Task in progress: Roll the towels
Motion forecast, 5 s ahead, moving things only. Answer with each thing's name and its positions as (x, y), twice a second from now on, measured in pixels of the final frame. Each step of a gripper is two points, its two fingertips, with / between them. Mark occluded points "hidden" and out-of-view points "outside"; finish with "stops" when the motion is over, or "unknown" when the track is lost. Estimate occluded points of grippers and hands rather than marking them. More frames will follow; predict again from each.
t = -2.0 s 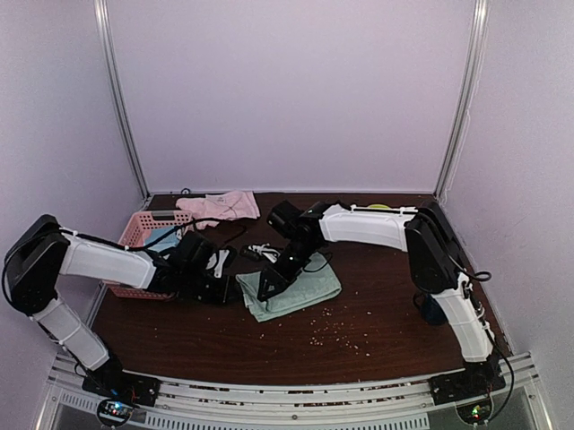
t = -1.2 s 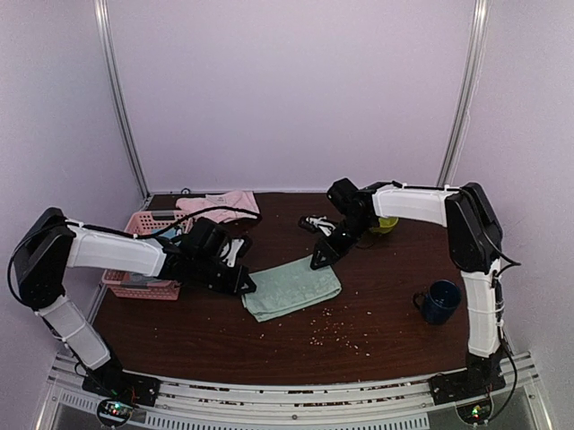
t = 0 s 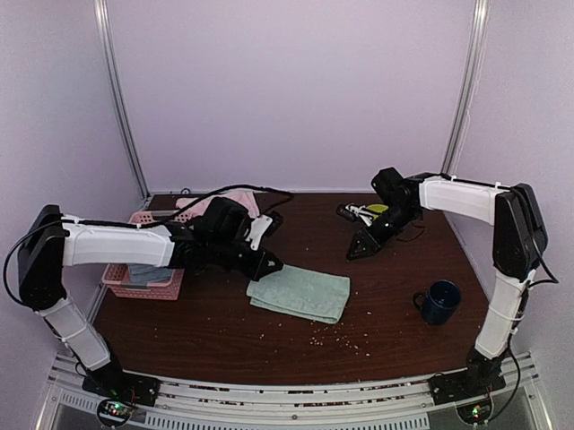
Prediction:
robot's left gripper: (281, 267)/(281, 267) (341, 311)/(341, 311) (339, 320)/(339, 320) (309, 298)/(309, 298) (273, 302)/(273, 302) (271, 273)/(271, 273) (264, 266)/(274, 273) (317, 316)/(319, 319) (305, 317)/(308, 322) (292, 267)/(313, 300) (299, 296)/(304, 319)
robot's right gripper: (347, 258)/(351, 255) (353, 254)/(357, 252) (353, 255)/(357, 253) (339, 275)/(341, 272) (344, 289)/(346, 288) (344, 314)/(345, 311) (330, 255)/(332, 253) (296, 266)/(299, 264) (309, 263)/(312, 262) (312, 218)/(317, 213) (316, 253)/(320, 250)

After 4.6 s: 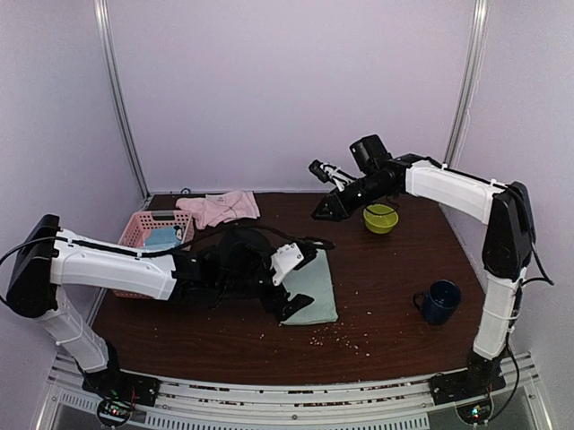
mint green towel: (306, 286) (307, 285) (308, 283) (309, 283) (310, 283) (310, 284) (310, 286) (310, 287) (311, 290) (312, 294) (313, 297)
robot's left gripper: (291, 267)/(312, 301) (298, 297)/(303, 320) (296, 313)/(299, 335) (299, 317)/(300, 324) (306, 318)/(306, 319) (308, 318)/(308, 318) (310, 322)/(310, 322) (307, 321)/(307, 321) (303, 324)/(303, 324) (296, 330)/(296, 330) (280, 301)/(287, 305)
robot's right gripper: (314, 217)/(319, 213) (316, 254)/(320, 251) (313, 253)/(318, 250) (358, 198)/(363, 194) (390, 241)/(392, 230) (370, 309)/(368, 298) (336, 318)/(333, 305) (331, 322)/(329, 313) (326, 322)/(326, 322) (325, 332)/(325, 332) (327, 328)/(327, 328)

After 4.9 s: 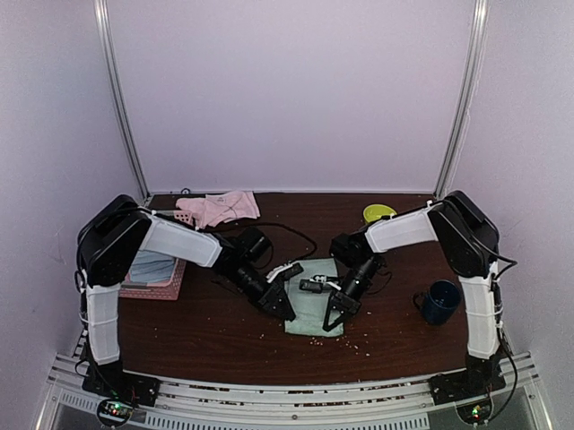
mint green towel: (313, 297) (314, 297) (315, 297) (315, 297) (314, 299) (314, 305) (312, 312) stops
robot's left gripper: (289, 317)/(294, 318) (303, 291)/(309, 316) (313, 313)/(312, 333) (312, 325)/(311, 335) (313, 331)/(313, 335) (312, 339)/(312, 342) (313, 339)/(313, 341) (314, 343)/(314, 344) (314, 343)/(315, 343) (314, 343)/(315, 343) (295, 322)/(300, 326)
robot's right gripper: (327, 329)/(327, 328) (326, 328)/(327, 328) (326, 328)/(326, 328) (326, 328)/(326, 328) (334, 283)/(336, 281) (319, 286)/(320, 285) (349, 196)/(352, 193) (356, 277)/(354, 271) (342, 338)/(339, 325) (327, 346)/(324, 334) (326, 347)/(326, 345)

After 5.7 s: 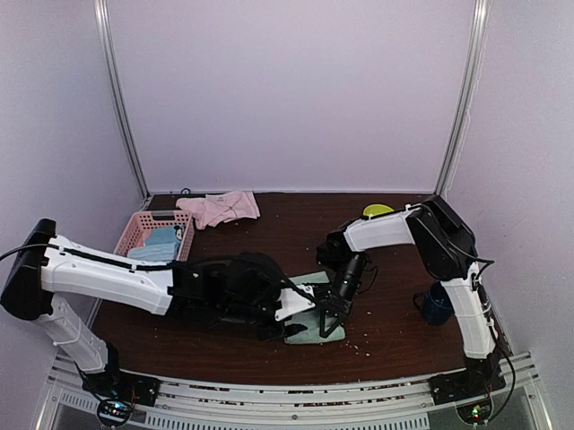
robot's left gripper: (300, 303)/(304, 327) (312, 326)/(312, 345) (311, 337)/(311, 342) (314, 343)/(314, 347) (311, 342)/(311, 344) (310, 337)/(311, 338) (310, 336)/(310, 336) (310, 336)/(310, 336) (309, 335)/(310, 337) (268, 305)/(274, 312) (262, 259)/(272, 277)
robot's right gripper: (324, 337)/(324, 336) (324, 337)/(324, 337) (324, 335)/(324, 335) (325, 288)/(326, 287) (312, 289)/(314, 288) (355, 195)/(357, 189) (338, 336)/(336, 324) (321, 340)/(319, 327) (319, 338)/(317, 331) (317, 348)/(316, 345) (309, 329)/(309, 328)

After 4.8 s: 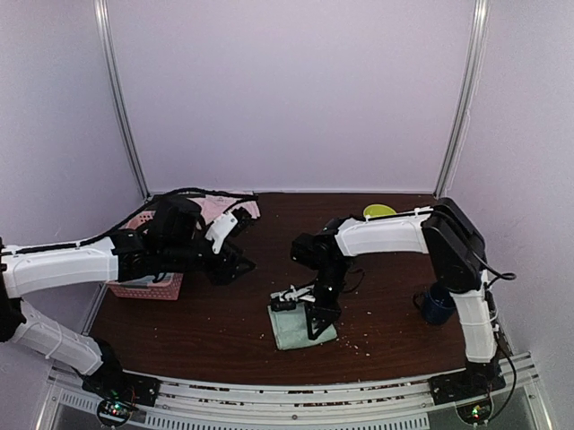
mint green towel: (302, 319) (305, 314) (307, 314) (310, 314) (313, 317) (317, 331) stops
robot's left gripper: (244, 253)/(254, 266) (300, 314)/(303, 336) (298, 322)/(299, 339) (302, 329)/(302, 332) (309, 340)/(309, 343) (311, 354)/(311, 356) (313, 354)/(313, 355) (317, 350)/(318, 351) stops
robot's right gripper: (312, 337)/(312, 335) (311, 328)/(311, 327) (310, 328)/(311, 328) (311, 315)/(311, 312) (326, 292)/(327, 289) (315, 310)/(316, 308) (317, 227)/(320, 222) (362, 258)/(359, 246) (347, 359)/(340, 343) (333, 360)/(327, 341) (329, 358)/(325, 344)

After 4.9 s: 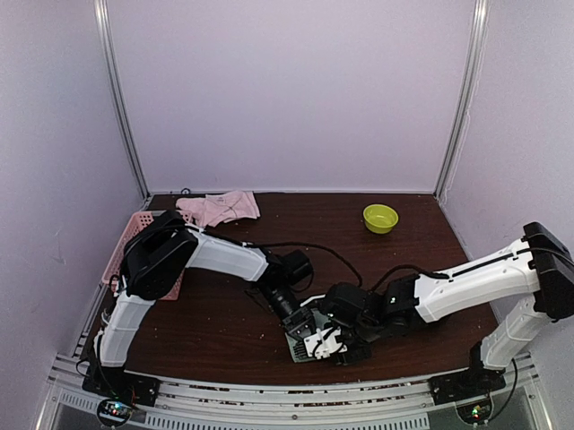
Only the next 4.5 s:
mint green towel: (319, 333) (314, 331) (311, 327) (312, 325) (312, 324) (313, 324) (313, 324) (314, 324) (314, 323) (314, 319)
robot's left gripper: (317, 351)/(317, 351) (293, 325)/(297, 329) (258, 263)/(269, 278) (294, 312)/(296, 339) (306, 322)/(305, 347) (305, 330)/(305, 340) (307, 332)/(308, 340) (307, 335)/(308, 342) (305, 329)/(306, 336) (309, 328)/(310, 331)
robot's right gripper: (330, 359)/(325, 342) (321, 349)/(320, 345) (317, 337)/(316, 335) (318, 333)/(318, 332) (318, 333)/(317, 332) (319, 332)/(318, 330) (334, 307)/(334, 304) (319, 311)/(319, 310) (316, 235)/(318, 230) (352, 223)/(349, 211)

